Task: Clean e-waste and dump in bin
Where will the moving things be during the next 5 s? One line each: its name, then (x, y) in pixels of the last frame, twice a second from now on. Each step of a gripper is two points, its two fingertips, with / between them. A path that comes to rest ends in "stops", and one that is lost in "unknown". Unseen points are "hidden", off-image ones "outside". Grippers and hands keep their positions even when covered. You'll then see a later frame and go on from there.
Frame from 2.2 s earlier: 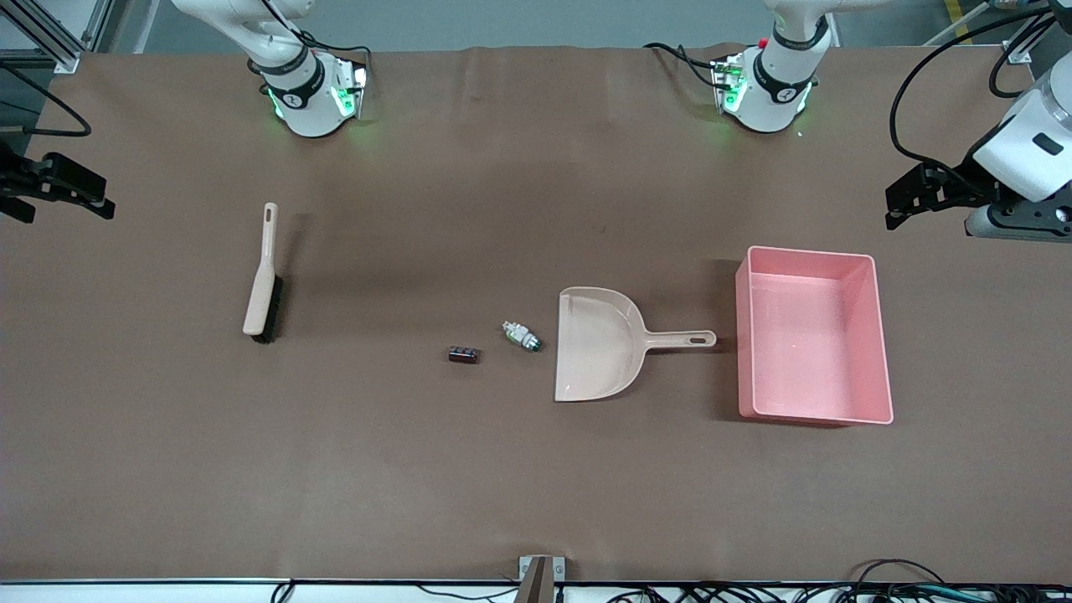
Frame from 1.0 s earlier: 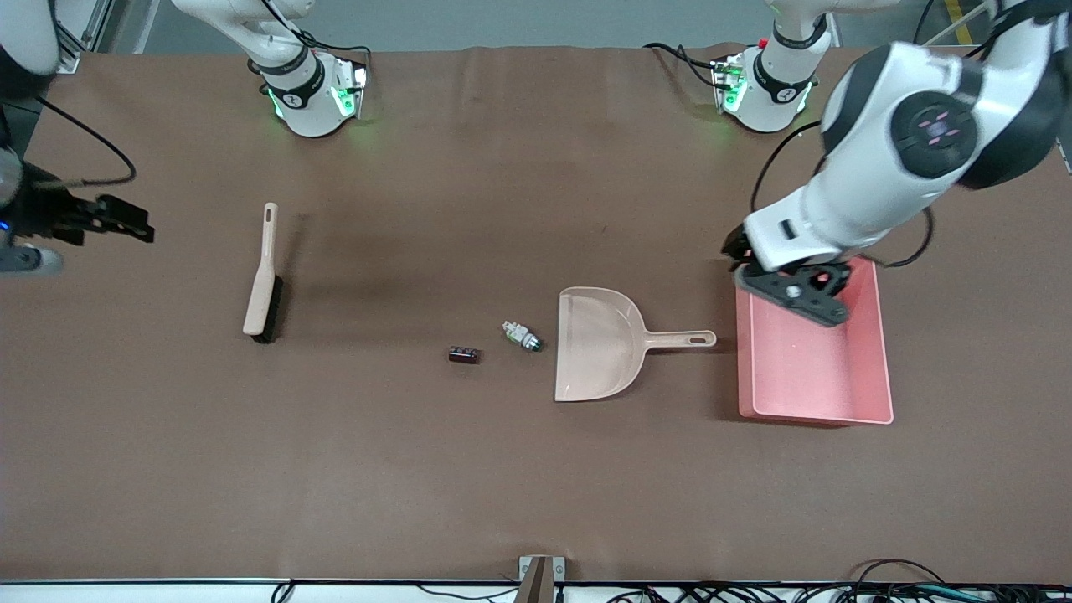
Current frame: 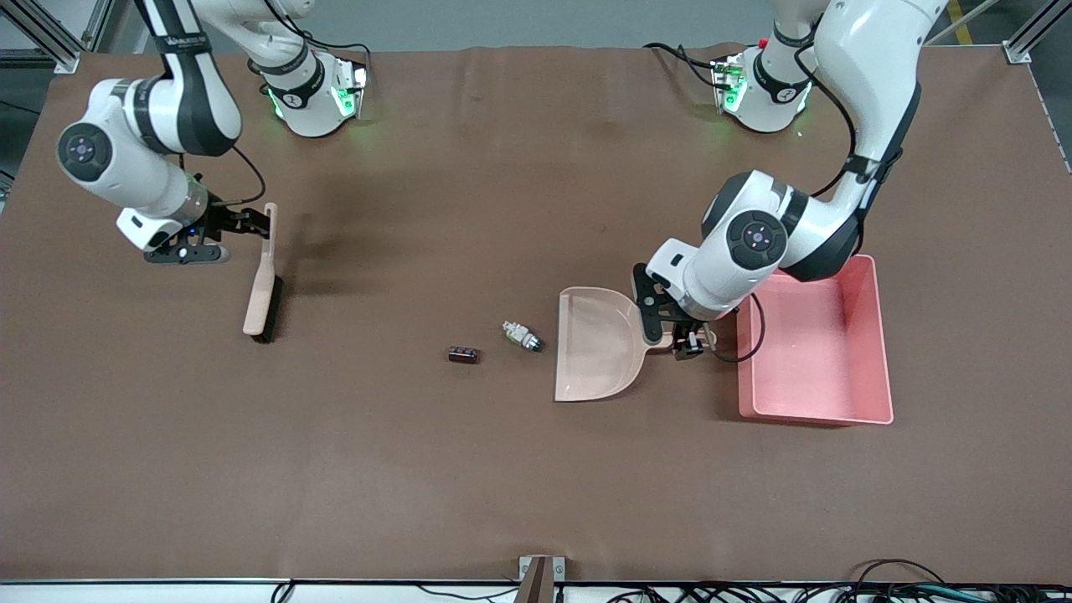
beige hand brush: (263, 280) (263, 280) (263, 280) (264, 280) (265, 280) (266, 280) (266, 280) (266, 282) (287, 288) (342, 294) (408, 307)
beige dustpan: (610, 343) (610, 343) (610, 343) (609, 343) (606, 342) (603, 342) (603, 344) (599, 344) (591, 343) stops
robot's left gripper: (662, 311)/(671, 349) (657, 330)/(659, 364) (657, 333)/(658, 364) (651, 332)/(652, 357) (650, 337)/(650, 352) (643, 334)/(643, 349) (645, 335)/(646, 351) (638, 334)/(638, 350) (630, 335)/(630, 350) stops
robot's right gripper: (220, 237)/(265, 235) (245, 236)/(288, 231) (230, 244)/(272, 239) (234, 244)/(275, 241) (242, 245)/(272, 243) (263, 246)/(289, 245) (262, 248)/(286, 247) (263, 248)/(275, 248) (273, 258)/(285, 258) (345, 259)/(357, 260) (410, 274)/(422, 276)

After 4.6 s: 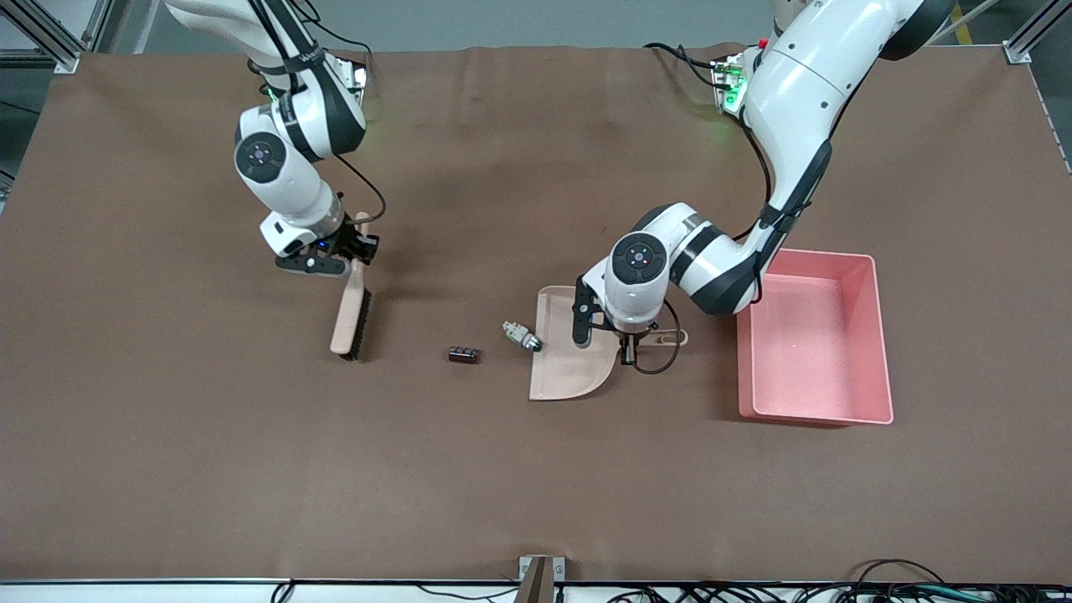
beige hand brush: (355, 295) (417, 309) (437, 320) (482, 317) (528, 314) (538, 314) (522, 315) (476, 351) (481, 355) (514, 336) (543, 316)
small black capacitor: (464, 355) (464, 355) (464, 355) (489, 356) (515, 356) (519, 358) (507, 360) (516, 359) (524, 358) (536, 351) (562, 331)
white and green push-button switch: (523, 337) (523, 337) (523, 337) (548, 339) (573, 341) (585, 342) (585, 342) (585, 342) (585, 342) (587, 342) (593, 343)
robot's right gripper: (355, 260)/(367, 261) (420, 274)/(431, 276) (441, 284)/(453, 286) (479, 283)/(491, 285) (543, 271)/(554, 273) (551, 264)/(563, 267) (528, 262)/(541, 264) (463, 307)/(476, 307) (459, 310)/(471, 308) (478, 294)/(489, 289) (520, 265)/(532, 261)

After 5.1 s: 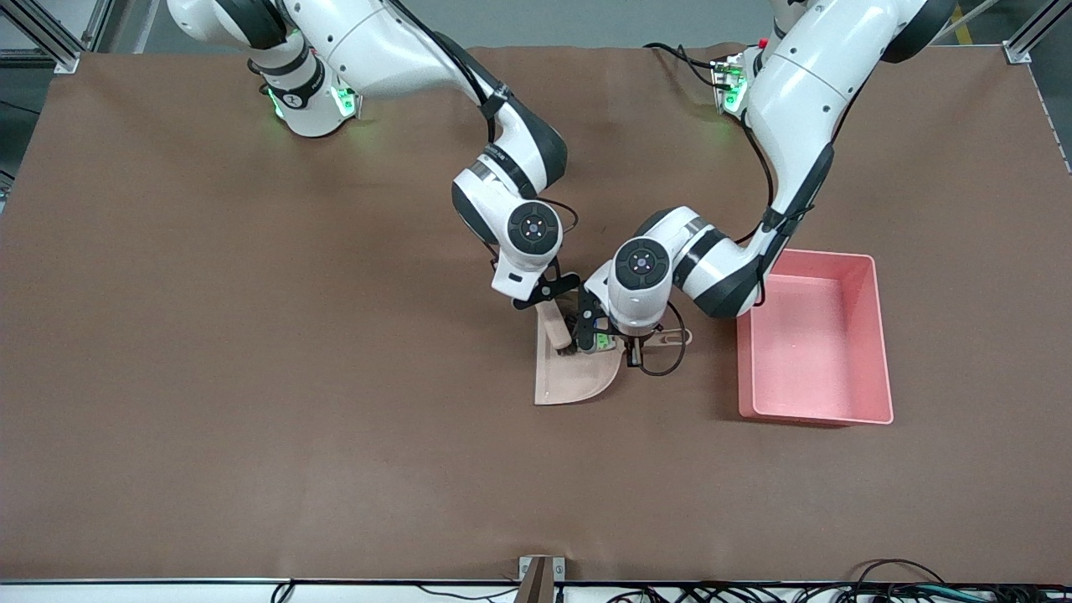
beige hand brush: (549, 312) (483, 319) (366, 335) (275, 333) (264, 295) (263, 285) stops
beige dustpan: (590, 347) (582, 347) (567, 348) (571, 357) (657, 391) (773, 397) (851, 363) (915, 335) (916, 335) (920, 337) (820, 340)
small black capacitor: (568, 327) (562, 329) (548, 328) (553, 335) (633, 364) (750, 367) (831, 337) (898, 317) (817, 327) (758, 341) hidden
white and green push-button switch: (595, 343) (588, 344) (573, 346) (576, 355) (660, 382) (775, 388) (849, 358) (914, 333) (880, 343) (767, 371) (766, 372)
robot's left gripper: (630, 338)/(631, 353) (629, 340)/(629, 355) (606, 338)/(606, 354) (614, 354)/(614, 370) (708, 377)/(712, 396) (832, 382)/(839, 402) (909, 353)/(913, 373) (980, 331)/(981, 350) (980, 328)/(980, 347) (986, 330)/(986, 350) (916, 333)/(920, 353)
robot's right gripper: (520, 262)/(531, 257) (480, 254)/(493, 249) (373, 297)/(387, 296) (276, 296)/(288, 297) (268, 255)/(280, 256) (264, 251)/(277, 252) (248, 253)/(281, 257) (186, 288)/(234, 294) (82, 278)/(144, 287) (31, 229)/(96, 233) (31, 222)/(96, 224)

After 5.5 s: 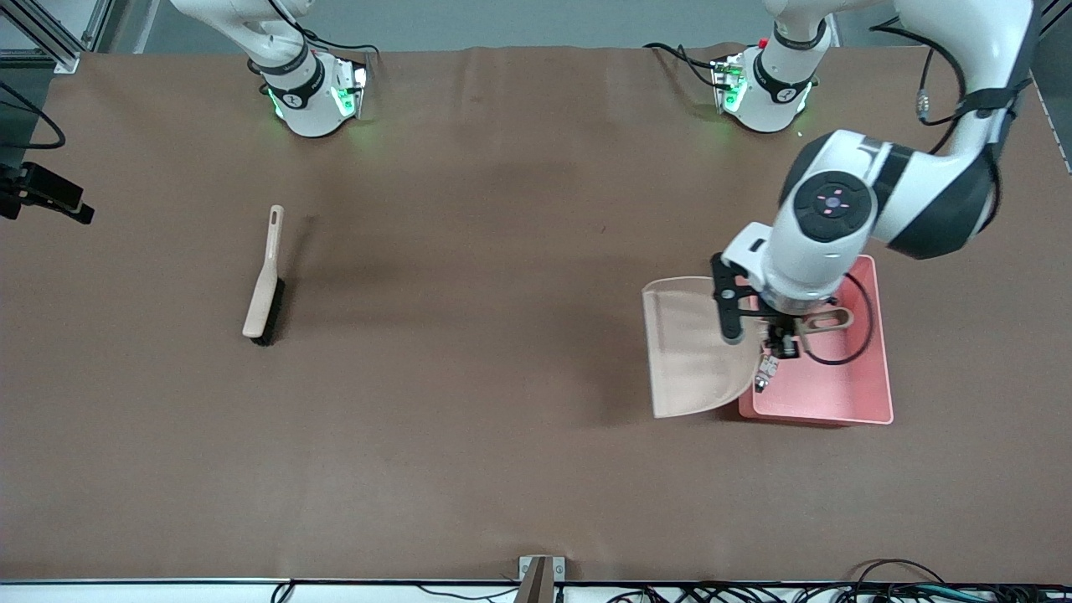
beige dustpan: (715, 343) (642, 337) (600, 330) stops
robot's left gripper: (769, 327)/(773, 346) (690, 324)/(692, 342) (646, 321)/(648, 338) (625, 318)/(626, 333) (643, 321)/(644, 336) (641, 318)/(641, 333) (639, 315)/(645, 353) (693, 319)/(733, 359) (788, 277)/(851, 299) (850, 223)/(921, 235) (878, 194)/(950, 196)
robot's right gripper: (21, 213)/(89, 218) (21, 213)/(89, 217) (21, 212)/(89, 217) (22, 210)/(89, 215) (23, 210)/(90, 214) (24, 209)/(91, 214) (27, 210)/(95, 214) (40, 210)/(108, 213) (53, 212)/(121, 213) stops

